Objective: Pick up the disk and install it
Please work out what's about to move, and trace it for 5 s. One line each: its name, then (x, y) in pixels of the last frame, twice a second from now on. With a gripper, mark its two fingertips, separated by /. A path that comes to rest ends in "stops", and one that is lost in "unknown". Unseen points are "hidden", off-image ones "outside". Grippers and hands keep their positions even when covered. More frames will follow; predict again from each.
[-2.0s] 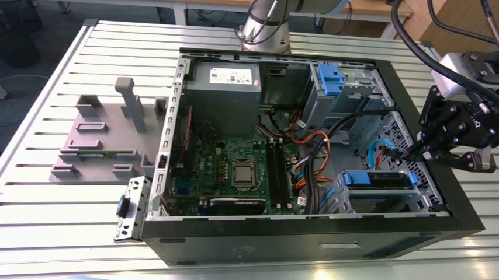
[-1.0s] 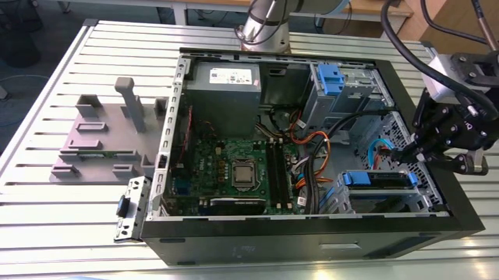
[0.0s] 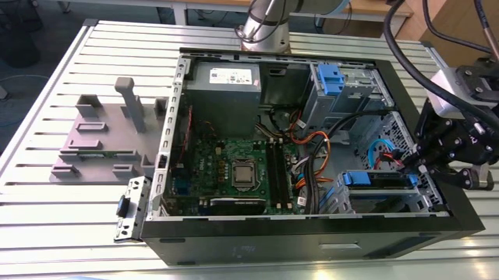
gripper: (411, 165)/(413, 170) (409, 167)/(411, 171) (408, 168)/(409, 172) (405, 169)/(407, 173) (403, 170)/(404, 174) (400, 172)/(401, 176) (399, 173)/(400, 177) (398, 172)/(400, 177) (398, 170)/(401, 179) (402, 166)/(405, 175) (403, 165)/(406, 174)

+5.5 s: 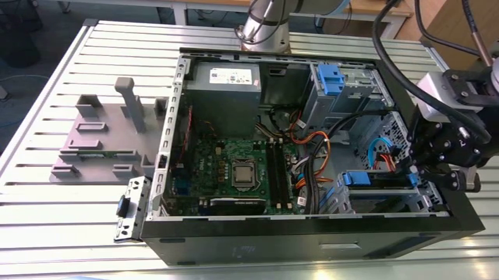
gripper: (404, 169)/(404, 170) (402, 172)/(402, 173) (401, 173)/(401, 173) (404, 170)/(404, 171) (409, 168)/(409, 169) (413, 165)/(414, 165) (416, 163)/(416, 164) (416, 163)/(416, 164) (416, 163)/(416, 164) (416, 163)/(416, 164) (413, 157)/(418, 170)

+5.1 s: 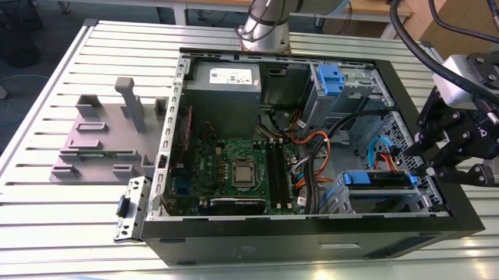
gripper: (413, 157)/(418, 170) (413, 153)/(420, 173) (417, 148)/(425, 169) (413, 145)/(420, 165) (404, 142)/(411, 162) (399, 146)/(406, 165) (397, 147)/(404, 166) (397, 147)/(403, 166) (398, 152)/(401, 162) stops

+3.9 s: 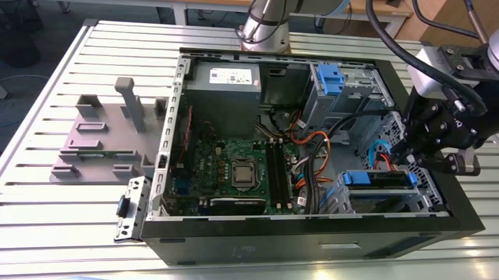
gripper: (398, 151)/(402, 162) (399, 155)/(400, 159) (399, 155)/(400, 159) (398, 158)/(400, 162) (396, 163)/(397, 167) (393, 165)/(394, 169) (391, 166)/(392, 170) (391, 167)/(392, 171) stops

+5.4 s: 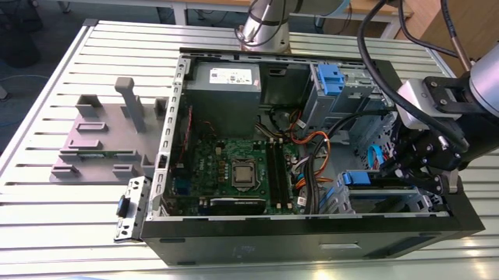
gripper: (389, 170)/(390, 174) (389, 170)/(390, 174) (388, 168)/(391, 176) (390, 165)/(394, 173) (394, 160)/(397, 169) (392, 164)/(392, 166) (389, 166)/(389, 167) (388, 167)/(388, 168) (387, 168)/(388, 168) (390, 163)/(390, 163) (392, 166)/(392, 166)

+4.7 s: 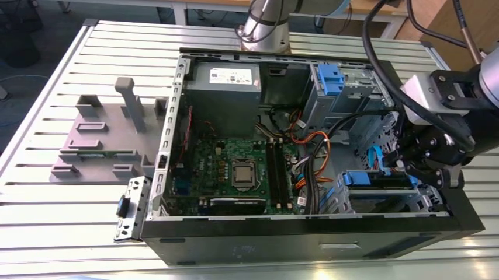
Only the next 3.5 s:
gripper: (391, 163)/(391, 163) (392, 168)/(393, 168) (390, 171)/(390, 171) (388, 172)/(388, 173) (389, 172)/(389, 172) (393, 169)/(394, 169) (399, 168)/(399, 168) (404, 165)/(404, 166)

